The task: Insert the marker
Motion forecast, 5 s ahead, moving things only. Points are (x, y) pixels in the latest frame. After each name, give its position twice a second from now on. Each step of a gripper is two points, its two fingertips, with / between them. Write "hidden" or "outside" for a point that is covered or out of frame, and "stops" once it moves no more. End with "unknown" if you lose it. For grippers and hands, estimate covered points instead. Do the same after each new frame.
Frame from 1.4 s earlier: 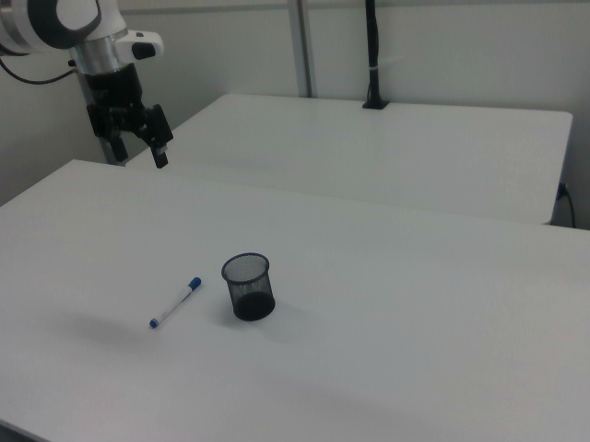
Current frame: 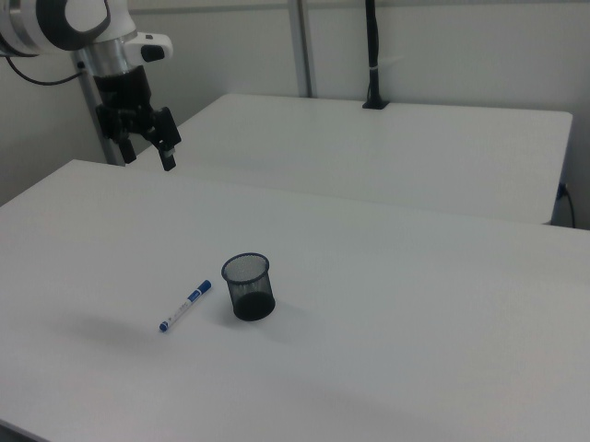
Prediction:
blue and white marker: (185, 306) (183, 305) (182, 305) (184, 306) (184, 306) (184, 306) (184, 306) (183, 305) (182, 304) (182, 293) (189, 266)
gripper: (170, 169)/(134, 163) (171, 182)/(135, 175) (180, 219)/(143, 213) (180, 256)/(144, 249) (192, 269)/(161, 263) (195, 281)/(172, 275) (199, 288)/(181, 283) (204, 290)/(187, 286) (201, 291)/(191, 289) (200, 288)/(193, 286) (200, 241)/(194, 240)

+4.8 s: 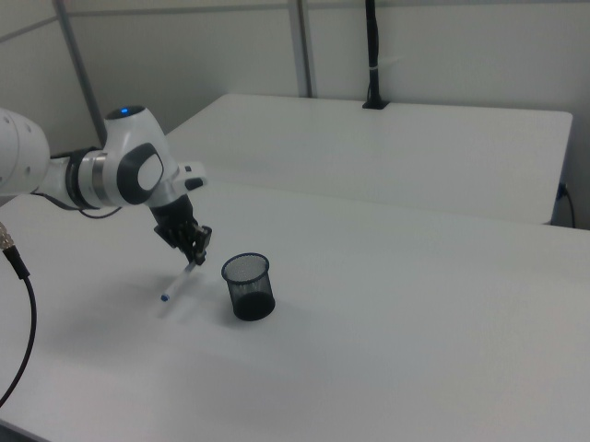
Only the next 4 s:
blue and white marker: (183, 276) (201, 249) (220, 223) (240, 229) (255, 239) (252, 260) (250, 278) stops
gripper: (201, 264)/(195, 263) (203, 206)/(196, 205) (240, 209)/(234, 207) (261, 218)/(255, 216) (272, 218)/(266, 216) (273, 232)/(261, 228) (264, 218)/(232, 210) (201, 196)/(170, 190) (181, 179)/(146, 175)

